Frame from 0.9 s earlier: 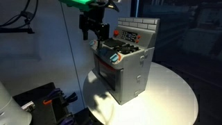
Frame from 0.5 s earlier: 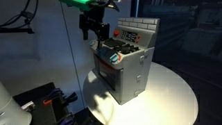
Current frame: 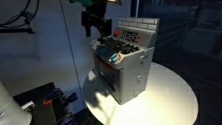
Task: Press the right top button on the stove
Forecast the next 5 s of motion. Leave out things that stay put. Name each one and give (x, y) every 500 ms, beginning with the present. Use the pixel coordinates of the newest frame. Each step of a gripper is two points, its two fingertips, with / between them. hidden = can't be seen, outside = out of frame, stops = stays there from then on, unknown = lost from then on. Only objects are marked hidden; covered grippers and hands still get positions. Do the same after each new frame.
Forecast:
black robot gripper: (88, 36)/(102, 44) (100, 33)/(114, 39) (115, 33)/(128, 38) (123, 35)/(135, 38) (127, 35)/(139, 39) (128, 36)/(140, 39) (131, 35)/(143, 38) (134, 35)/(146, 39) (135, 36)/(147, 40) (136, 36)/(148, 40) (137, 37)/(149, 41)

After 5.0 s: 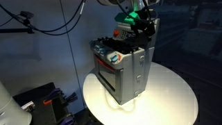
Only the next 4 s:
black robot gripper: (137, 37)/(149, 41) (138, 37)/(150, 41) (138, 37)/(150, 42) (138, 37)/(150, 42) (138, 37)/(151, 42) (136, 37)/(148, 42) (132, 36)/(143, 41) (126, 33)/(137, 38) (119, 30)/(131, 35)

